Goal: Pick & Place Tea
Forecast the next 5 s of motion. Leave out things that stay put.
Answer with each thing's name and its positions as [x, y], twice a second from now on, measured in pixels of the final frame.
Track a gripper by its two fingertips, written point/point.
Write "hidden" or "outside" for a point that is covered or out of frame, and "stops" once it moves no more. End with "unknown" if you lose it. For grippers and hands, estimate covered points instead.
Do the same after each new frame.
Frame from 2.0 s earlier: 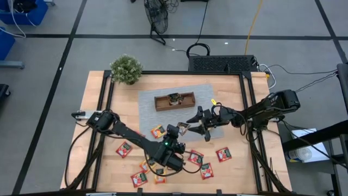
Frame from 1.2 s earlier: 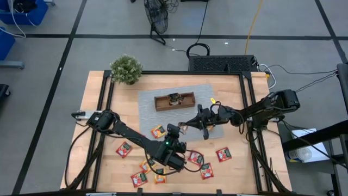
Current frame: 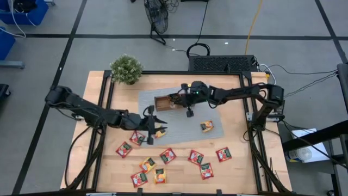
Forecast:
robot's right gripper: [174, 102]/[174, 102] [175, 97]/[175, 97] [174, 99]/[174, 99] [173, 97]/[173, 97] [173, 97]/[173, 97] [175, 95]/[175, 94] [175, 92]/[175, 90] [174, 96]/[175, 95] [175, 100]/[175, 100] [174, 101]/[174, 101] [175, 103]/[175, 103]

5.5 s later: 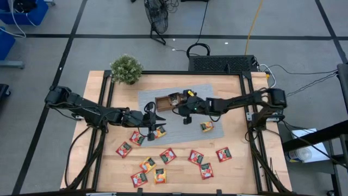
robot's left gripper: [167, 120]/[167, 123] [167, 120]/[167, 124] [163, 117]/[164, 121] [147, 109]/[147, 112] stops
robot's right gripper: [175, 105]/[175, 105] [193, 117]/[193, 117] [206, 118]/[206, 118] [208, 122]/[208, 122] [209, 132]/[208, 126] [208, 119]/[208, 116] [209, 122]/[209, 122] [203, 138]/[203, 138] [212, 126]/[213, 124] [205, 134]/[205, 134] [206, 137]/[205, 132]

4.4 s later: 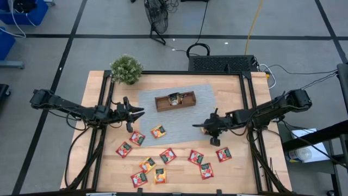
yellow tea packet: [207, 129] [207, 130] [206, 130] [204, 129] [198, 119] [192, 107] [185, 103] [182, 103] stops
robot's left gripper: [145, 109]/[146, 112] [145, 109]/[146, 112] [145, 109]/[146, 112] [145, 109]/[146, 112] [145, 109]/[146, 112] [144, 108]/[145, 111] [143, 104]/[143, 107] [161, 98]/[162, 100] [176, 100]/[178, 102] [180, 100]/[182, 103] [182, 99]/[182, 99]
robot's right gripper: [205, 134]/[205, 134] [205, 134]/[205, 131] [206, 136]/[206, 130] [206, 135]/[206, 133] [199, 128]/[199, 128] [194, 109]/[195, 109] [187, 105]/[187, 105] [184, 106]/[184, 106] stops

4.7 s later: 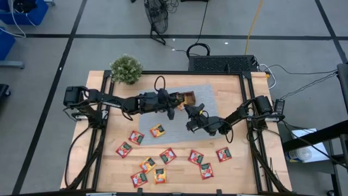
robot's left gripper: [180, 100]/[182, 102] [182, 98]/[182, 98] [182, 96]/[182, 96] [186, 97]/[186, 97] [190, 96]/[190, 96] [189, 93]/[189, 96] [191, 91]/[192, 96] [176, 98]/[177, 103] [162, 97]/[163, 102] stops
robot's right gripper: [184, 105]/[184, 105] [183, 107]/[183, 107] [183, 114]/[183, 113] [193, 108]/[193, 108] [199, 106]/[199, 105] [199, 106]/[199, 106] [199, 105]/[199, 105] [184, 105]/[184, 105] [189, 101]/[189, 101] [185, 102]/[185, 102] [188, 100]/[188, 100]

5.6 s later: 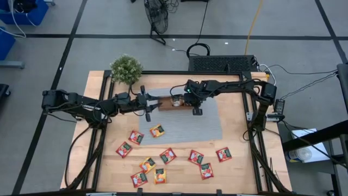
robot's right gripper: [192, 106]/[192, 106] [192, 104]/[192, 104] [191, 101]/[191, 101] [191, 100]/[191, 100] [193, 100]/[193, 100] [189, 105]/[187, 102] [190, 101]/[188, 98] [189, 98]/[189, 98] [191, 98]/[191, 98] [197, 97]/[197, 97] [198, 89]/[198, 89]

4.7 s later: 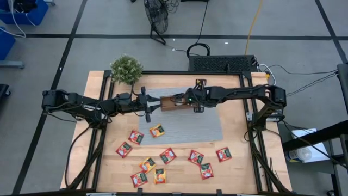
yellow tea packet: hidden hidden hidden [189, 97] [193, 112] [193, 116] [192, 115] stops
robot's left gripper: [162, 100]/[163, 104] [162, 96]/[163, 100] [179, 97]/[181, 101] [185, 96]/[187, 100] [184, 94]/[186, 98] [181, 100]/[182, 104] [181, 102]/[183, 106] [182, 105]/[183, 109] stops
robot's right gripper: [195, 93]/[195, 93] [196, 91]/[196, 91] [196, 90]/[196, 90] [194, 91]/[194, 91] [193, 94]/[193, 94] [198, 114]/[198, 112] [199, 113]/[199, 109] [196, 123]/[196, 123] [194, 112]/[194, 112] [196, 127]/[196, 127] [195, 120]/[193, 117]

